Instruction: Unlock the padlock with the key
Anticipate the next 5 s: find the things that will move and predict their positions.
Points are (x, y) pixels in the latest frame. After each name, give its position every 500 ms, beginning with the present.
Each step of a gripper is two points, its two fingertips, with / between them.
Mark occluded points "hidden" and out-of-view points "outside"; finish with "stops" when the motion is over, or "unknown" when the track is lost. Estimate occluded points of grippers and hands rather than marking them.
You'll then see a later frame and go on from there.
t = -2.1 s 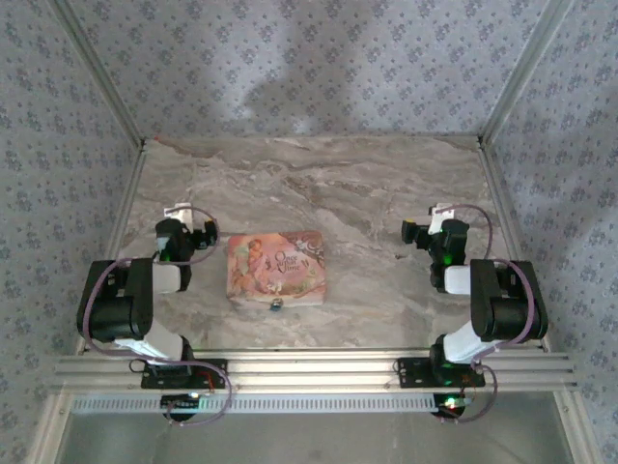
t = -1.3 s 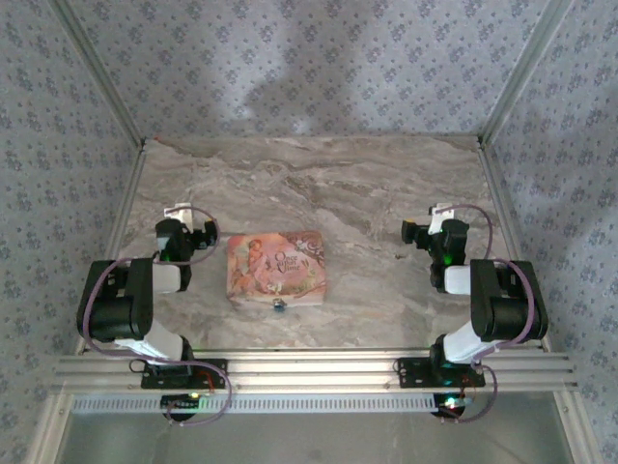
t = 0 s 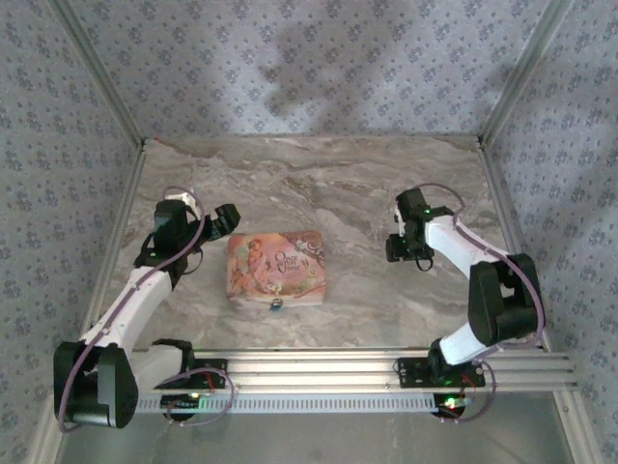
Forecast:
robot's left gripper: (208, 221)/(234, 210) (209, 221)/(235, 209) (209, 221)/(235, 209) (209, 223)/(235, 211) (221, 216)/(243, 204) (262, 215)/(272, 193) (305, 214)/(304, 188) (327, 212)/(323, 188) (326, 205)/(323, 191) (325, 201)/(324, 194) (324, 198)/(324, 198)
robot's right gripper: (394, 256)/(413, 255) (393, 257)/(405, 255) (394, 260)/(399, 259) (397, 257)/(398, 257) (386, 234)/(387, 234) (359, 210)/(359, 210) (335, 209)/(335, 209) (319, 214)/(320, 214) (319, 214)/(319, 213) (320, 216)/(321, 215) (324, 215)/(324, 214)

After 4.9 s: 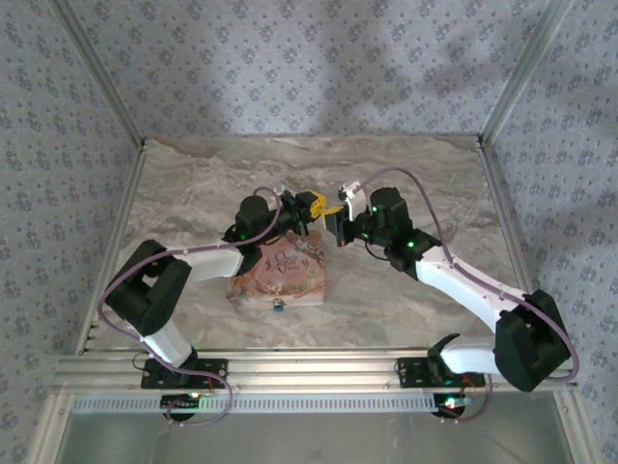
pink storybook box: (276, 269) (276, 269) (276, 269) (276, 269) (276, 269) (276, 269) (276, 269) (276, 269) (279, 268) (291, 259) (304, 236)
small blue padlock: (278, 304) (279, 304) (277, 304) (279, 304) (278, 304) (279, 304) (279, 304) (278, 304) (282, 303) (292, 293) (300, 266)
small silver key: (321, 215) (323, 214) (320, 194) (326, 196) (325, 196) (325, 195) (322, 207) (312, 228) (305, 239) (317, 229) (333, 212)
robot's left gripper: (325, 199)/(324, 197) (326, 199)/(326, 199) (323, 182)/(324, 181) (333, 182)/(333, 182) (333, 182)/(333, 182) (332, 181)/(332, 180) (291, 187)/(306, 184) (214, 246)/(238, 232) (229, 261)/(249, 246) (247, 253)/(266, 240) (267, 220)/(284, 209)
robot's right gripper: (323, 215)/(323, 215) (326, 215)/(327, 215) (341, 206)/(349, 202) (330, 199)/(335, 196) (325, 198)/(328, 196) (324, 196)/(324, 196) (335, 205)/(336, 204) (313, 231)/(314, 231) (309, 241)/(309, 241) (324, 229)/(324, 229) (340, 211)/(341, 211)

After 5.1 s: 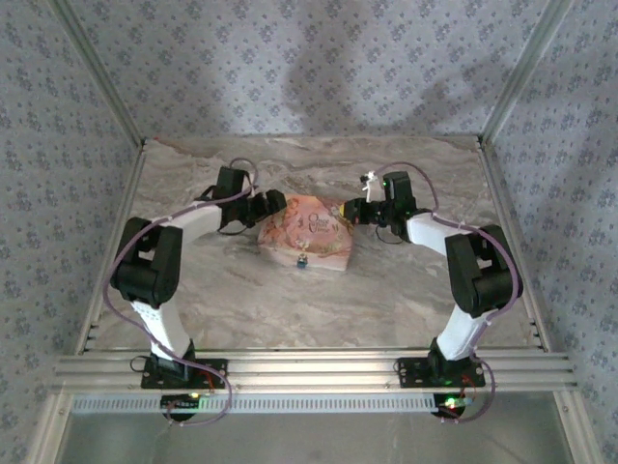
pink storybook box: (306, 232) (306, 232) (306, 232) (309, 225) (310, 220) (311, 220) (313, 219) (316, 218) (317, 217) (319, 218) (326, 217)
small blue padlock: (302, 261) (303, 261) (302, 261) (299, 253) (297, 248) (297, 248) hidden hidden hidden hidden hidden
small silver key: (336, 209) (335, 209) (313, 211) (315, 212) (316, 213) (316, 213) (316, 213) (318, 213) (318, 213) (325, 217) (333, 239)
robot's left gripper: (268, 215)/(285, 205) (247, 195)/(269, 187) (265, 259)/(286, 257) (270, 245)/(290, 240) (274, 239)/(292, 237) (286, 247)/(301, 250) (293, 245)/(304, 247) (299, 244)/(308, 246) (302, 245)/(310, 248) (304, 247)/(310, 249) (312, 246)/(317, 245)
robot's right gripper: (341, 209)/(342, 209) (343, 209)/(343, 209) (314, 208)/(314, 208) (317, 213)/(317, 213) (321, 212)/(321, 212) (321, 212)/(321, 212) (321, 212)/(322, 212) (322, 212)/(322, 212) (322, 212)/(323, 212) (329, 214)/(330, 214) (338, 244)/(339, 243)

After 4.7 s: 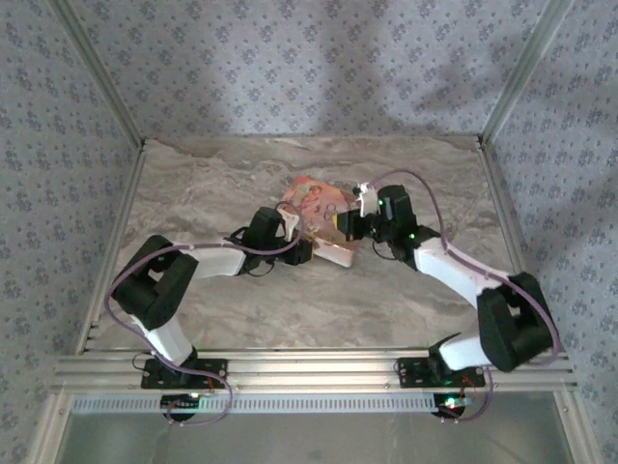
pink storybook box: (321, 219) (330, 216) (330, 213) (330, 213) (330, 213) (330, 213) (330, 213) (330, 212) (327, 210) (325, 208) (323, 207)
small silver key: (329, 218) (336, 252) (329, 258) (327, 251) (325, 246) (324, 245) (324, 244) (323, 243) (322, 242) stops
robot's left gripper: (307, 250)/(312, 251) (314, 244)/(319, 242) (316, 243)/(320, 240) (316, 243)/(321, 240) (316, 243)/(321, 240) (316, 243)/(321, 240) (316, 243)/(321, 240) (316, 242)/(320, 239) stops
robot's right gripper: (335, 218)/(335, 218) (340, 259)/(340, 259) (335, 262)/(335, 262) (330, 256)/(330, 255) (329, 252)/(330, 252) (327, 250)/(327, 250) (327, 249)/(327, 249) (326, 248)/(327, 248) (324, 247)/(325, 247) stops

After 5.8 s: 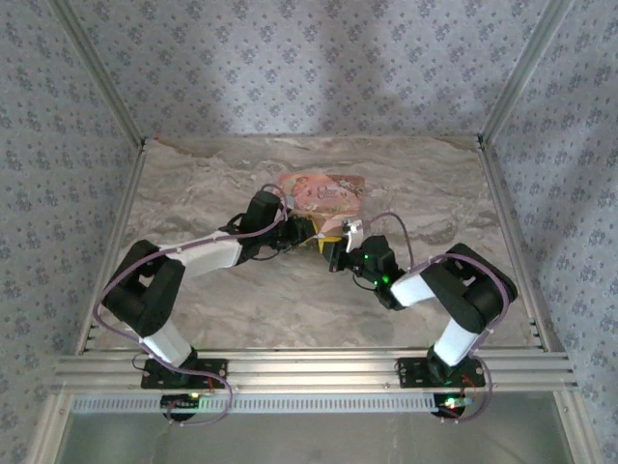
pink storybook box: (322, 205) (322, 205) (321, 205) (320, 203) (316, 199) (311, 201) (309, 201) stops
small blue padlock: (313, 233) (313, 233) (313, 233) (313, 232) hidden hidden hidden (302, 230) (300, 230) stops
small silver key: (319, 236) (319, 236) (319, 236) (319, 234) (317, 233) (315, 239) (305, 244) stops
robot's left gripper: (313, 235)/(317, 232) (313, 235)/(317, 232) (313, 235)/(317, 232) (314, 234)/(318, 231) (317, 235)/(321, 233) (317, 235)/(321, 232) (289, 234)/(303, 226) (271, 237)/(289, 235) (276, 233)/(294, 235) stops
robot's right gripper: (320, 241)/(321, 240) (320, 240)/(321, 240) (320, 241)/(320, 241) (321, 239)/(321, 239) (321, 230)/(321, 230) (322, 230)/(322, 230) (330, 211)/(330, 211) (325, 191)/(325, 191) (326, 209)/(326, 209) (322, 219)/(322, 219) (322, 219)/(323, 219)

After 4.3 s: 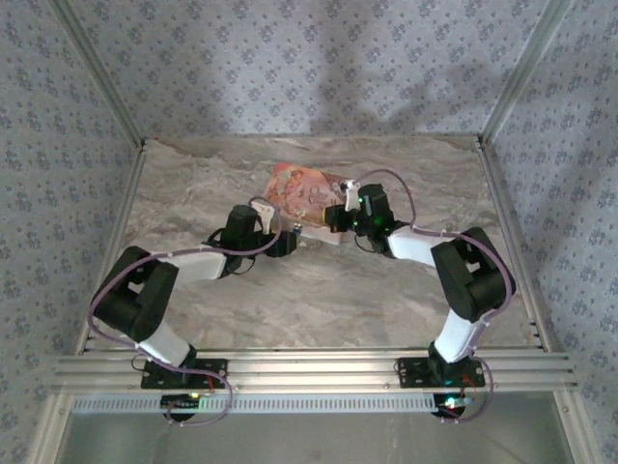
pink storybook box: (305, 202) (305, 204) (307, 204) (308, 205) (310, 206) (315, 209) (321, 213) stops
small blue padlock: (297, 229) (297, 233) (295, 231) hidden hidden hidden hidden hidden (314, 242) stops
small silver key: (304, 244) (304, 244) (304, 244) hidden hidden hidden (327, 256) (325, 253) (322, 249) stops
robot's left gripper: (278, 235)/(296, 238) (281, 238)/(297, 243) (284, 231)/(298, 236) (294, 233)/(305, 238) (297, 233)/(306, 236) (300, 237)/(305, 239) (304, 240)/(309, 240) (312, 244)/(316, 242) stops
robot's right gripper: (324, 213)/(324, 213) (322, 219)/(322, 219) (324, 219)/(324, 219) (324, 219)/(324, 219) (325, 220)/(325, 220) (333, 224)/(333, 224) (332, 249)/(332, 249) (327, 261)/(328, 261) (325, 257)/(325, 257) (323, 253)/(323, 252) (323, 251)/(323, 251)

